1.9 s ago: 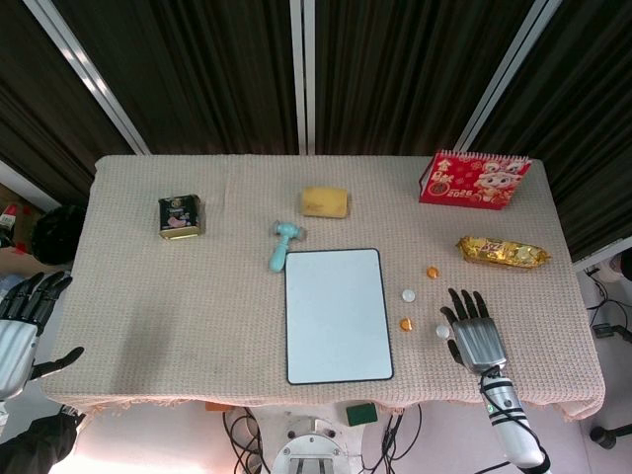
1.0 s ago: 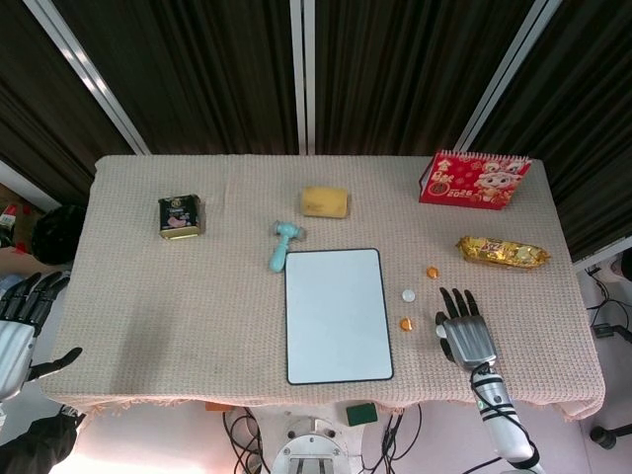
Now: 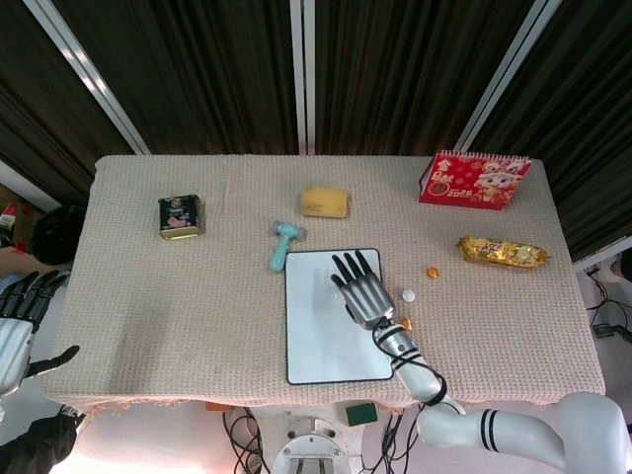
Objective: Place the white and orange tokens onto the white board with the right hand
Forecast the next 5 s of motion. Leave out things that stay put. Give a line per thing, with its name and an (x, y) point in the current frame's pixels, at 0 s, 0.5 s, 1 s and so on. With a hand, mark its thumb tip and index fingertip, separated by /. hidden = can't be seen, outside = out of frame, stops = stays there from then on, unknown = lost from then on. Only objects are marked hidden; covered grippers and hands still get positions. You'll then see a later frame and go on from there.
round white token: (408, 295) hidden (408, 295) (408, 295) (401, 294) hidden hidden hidden hidden hidden (352, 292)
right robot hand: (348, 304)/(332, 276) (393, 306)/(377, 270) (409, 307)/(399, 280) (412, 304)/(406, 286) (403, 302)/(398, 285) (378, 301)/(370, 283) (359, 301)/(350, 281) (353, 299)/(344, 281) (351, 299)/(342, 281) (355, 300)/(339, 269) (379, 309)/(360, 271)

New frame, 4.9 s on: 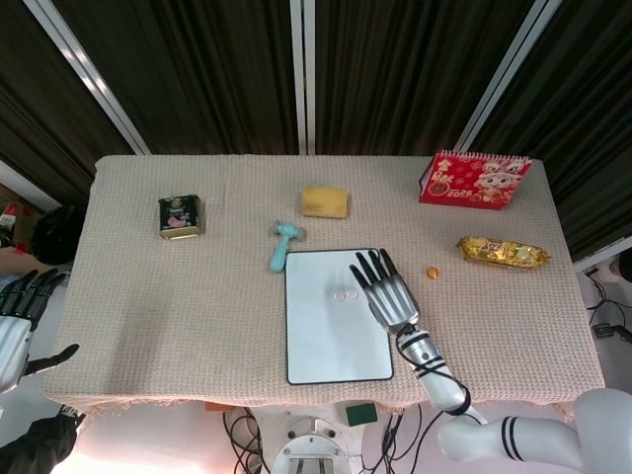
round orange token: hidden (406, 324) (406, 324) (406, 324) (405, 324) (379, 318) (346, 317) (336, 319) stops
right robot hand: (371, 305)/(351, 266) (409, 323)/(396, 295) (418, 333)/(409, 311) (410, 333)/(403, 315) (407, 331)/(401, 315) (383, 325)/(375, 309) (349, 324)/(339, 306) (341, 326)/(322, 296) (394, 301)/(380, 266) (429, 285)/(424, 255) (431, 281)/(430, 259)

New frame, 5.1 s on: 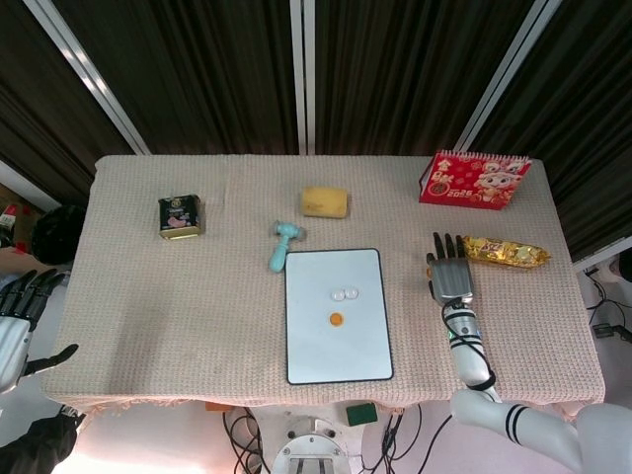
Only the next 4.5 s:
round orange token: (433, 272) (432, 272) (431, 272) (392, 289) hidden hidden hidden hidden hidden hidden
right robot hand: (431, 280)/(430, 261) (430, 280)/(429, 261) (429, 280)/(428, 262) (393, 297)/(388, 279) (365, 321)/(357, 303) (356, 327)/(348, 309) (353, 326)/(343, 309) (350, 326)/(340, 308) (349, 326)/(338, 309) (350, 326)/(335, 303)

